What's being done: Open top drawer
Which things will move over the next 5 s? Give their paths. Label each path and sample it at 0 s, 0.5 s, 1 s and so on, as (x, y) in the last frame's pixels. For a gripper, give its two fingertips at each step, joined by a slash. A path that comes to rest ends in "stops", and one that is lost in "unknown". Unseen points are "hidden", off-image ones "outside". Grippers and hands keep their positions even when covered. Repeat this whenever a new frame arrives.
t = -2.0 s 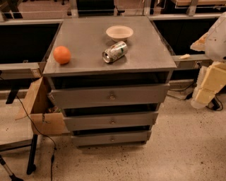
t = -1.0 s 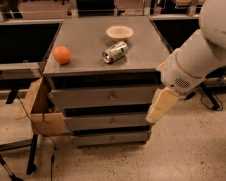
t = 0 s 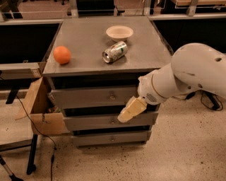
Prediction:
robot gripper with yellow fingers: (138, 78)/(121, 120) (136, 79)/(120, 119) (132, 80)/(118, 117) (130, 81)/(117, 113) (129, 81)/(116, 109) (126, 81)/(114, 107) (124, 81)/(113, 105) (123, 87)/(116, 101) (121, 91)/(120, 95) (123, 93)/(121, 98) (125, 92)/(123, 104)

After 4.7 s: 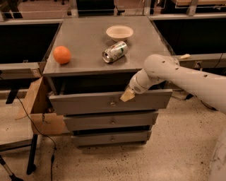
gray top drawer: (111, 95) (111, 96) (111, 96) (111, 97) (111, 97) (111, 97) (111, 99) (112, 101) stops
robot gripper with yellow fingers: (124, 93)/(121, 99) (126, 92)/(123, 106) (128, 90)/(125, 112) (130, 89)/(128, 119) (130, 89)/(130, 124) (129, 91)/(128, 119) (129, 97)/(129, 112) (129, 102)/(130, 109) (130, 102)/(130, 110) (129, 101)/(131, 113) (129, 100)/(131, 116)

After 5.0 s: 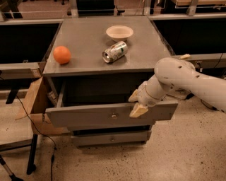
gray top drawer: (112, 102) (112, 102) (112, 102) (112, 102) (112, 104) (112, 106) stops
robot gripper with yellow fingers: (129, 100)/(131, 116) (130, 98)/(134, 120) (130, 95)/(138, 125) (131, 95)/(140, 127) (133, 101)/(140, 124) (136, 107)/(139, 122) (137, 108)/(141, 121) (138, 104)/(145, 127) (134, 102)/(144, 139) (130, 105)/(139, 141) (128, 109)/(131, 133)

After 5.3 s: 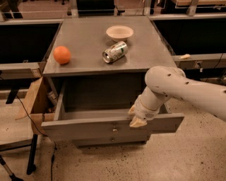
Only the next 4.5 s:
gray top drawer: (113, 109) (113, 112) (114, 112) (114, 114) (113, 115) (113, 115) (113, 115) (113, 116) (114, 118) (114, 118)
robot gripper with yellow fingers: (129, 113)/(131, 126) (130, 121)/(133, 132) (131, 122)/(134, 134) (133, 123)/(137, 138) (137, 126)/(146, 149) (138, 123)/(151, 155) (139, 126)/(147, 150) (139, 128)/(143, 144) (140, 132)/(144, 145) (140, 132)/(144, 145)

